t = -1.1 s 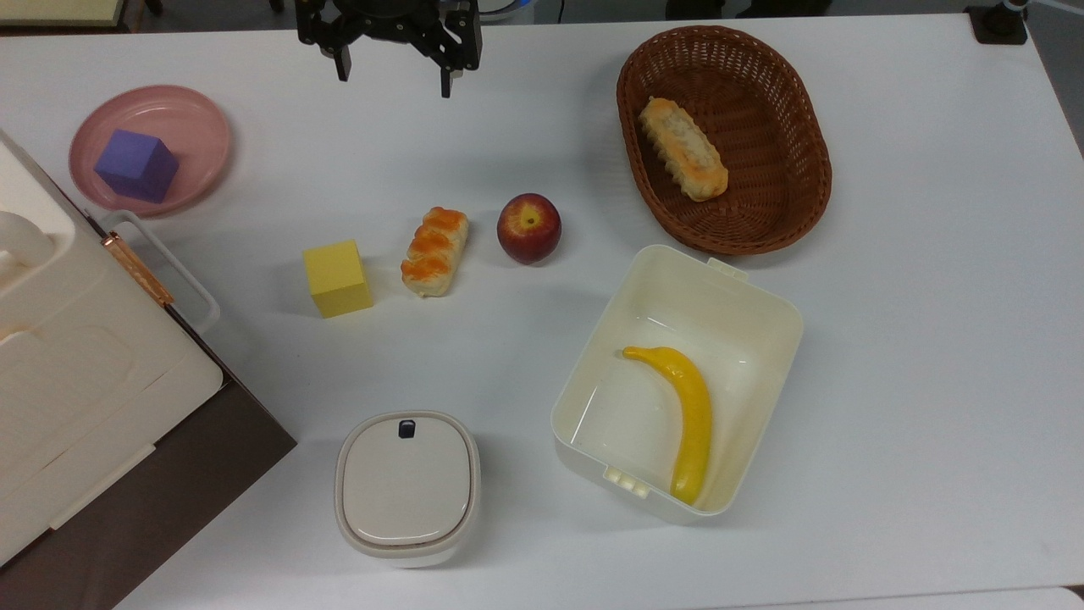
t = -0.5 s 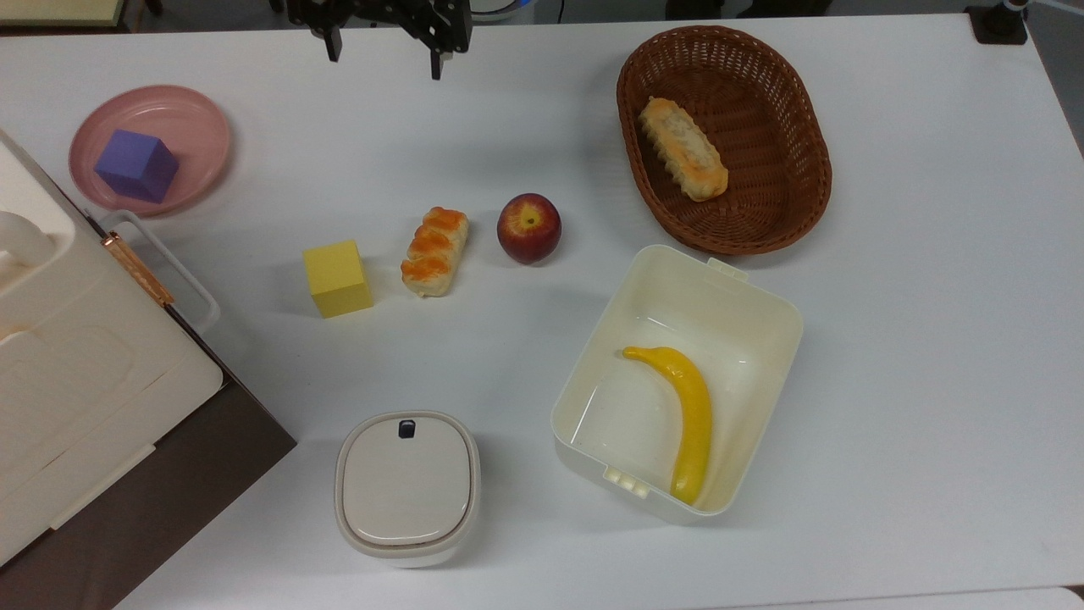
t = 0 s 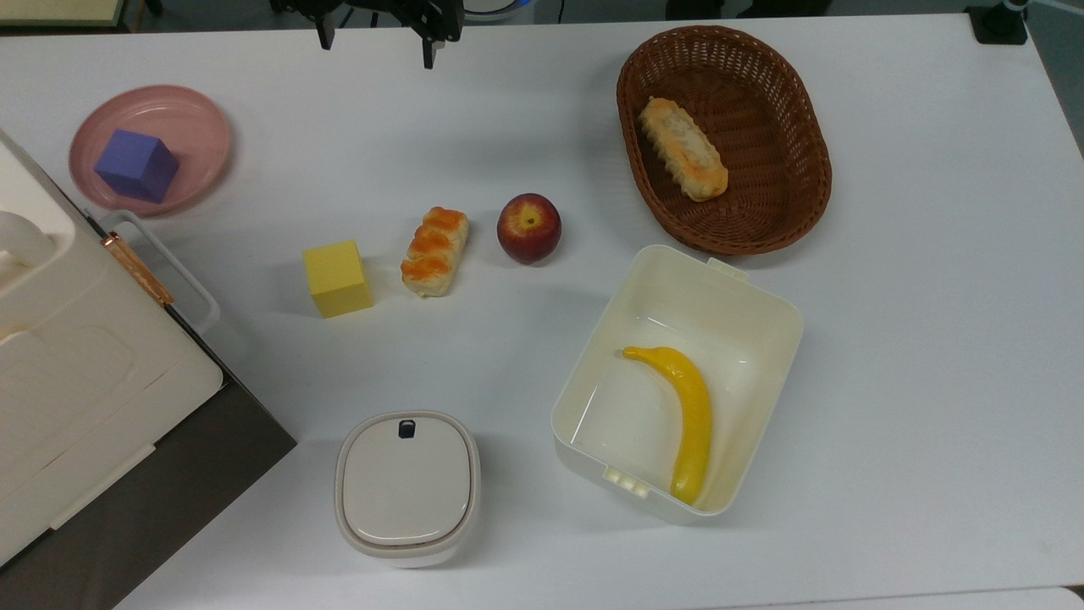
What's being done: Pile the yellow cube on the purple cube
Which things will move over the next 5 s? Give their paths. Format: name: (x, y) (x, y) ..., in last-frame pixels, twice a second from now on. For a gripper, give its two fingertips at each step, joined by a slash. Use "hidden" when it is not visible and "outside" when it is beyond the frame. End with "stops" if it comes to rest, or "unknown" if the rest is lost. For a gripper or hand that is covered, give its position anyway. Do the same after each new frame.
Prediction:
yellow cube: (337, 278) (337, 278) (337, 278) (337, 278) (337, 278) (336, 278) (334, 278) (284, 235) (214, 163) (152, 133) (127, 119)
gripper: (331, 42)/(424, 60) (305, 57)/(397, 74) (272, 125)/(360, 136) (278, 181)/(357, 185) (271, 210)/(348, 207) (290, 259)/(366, 252) (304, 276)/(366, 272) (261, 233)/(312, 234) (182, 159)/(234, 158) (129, 132)/(177, 129) (103, 118)/(151, 115)

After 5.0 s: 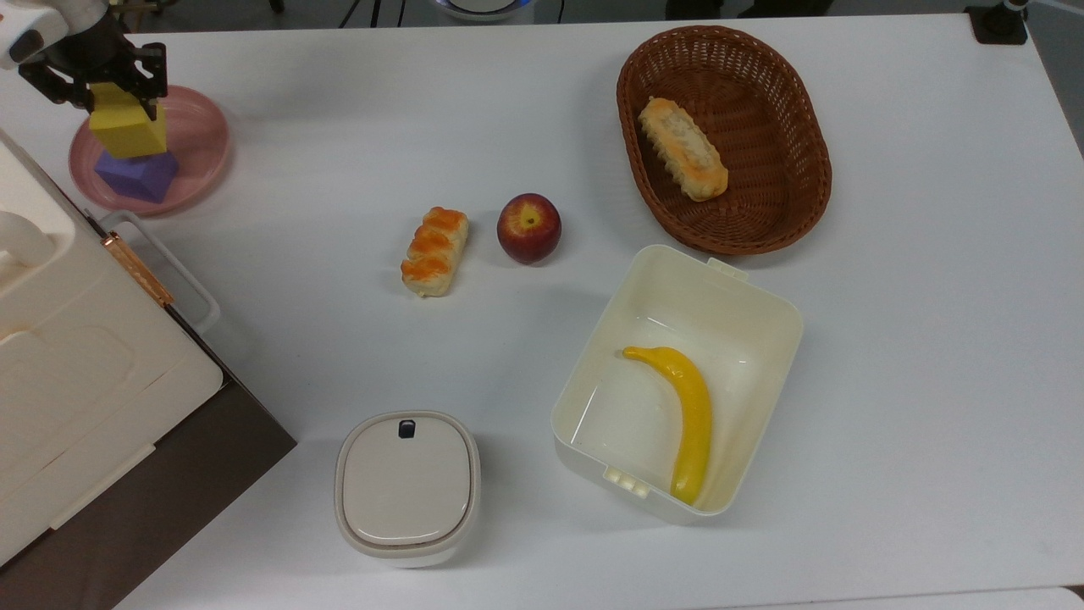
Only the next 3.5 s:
gripper: (103, 118)/(151, 115) (85, 125)/(133, 124) (65, 120)/(144, 120) (60, 119)/(141, 120) (106, 146)/(188, 148) (206, 189)/(286, 197) (266, 191)/(348, 204) (297, 118)/(388, 132)

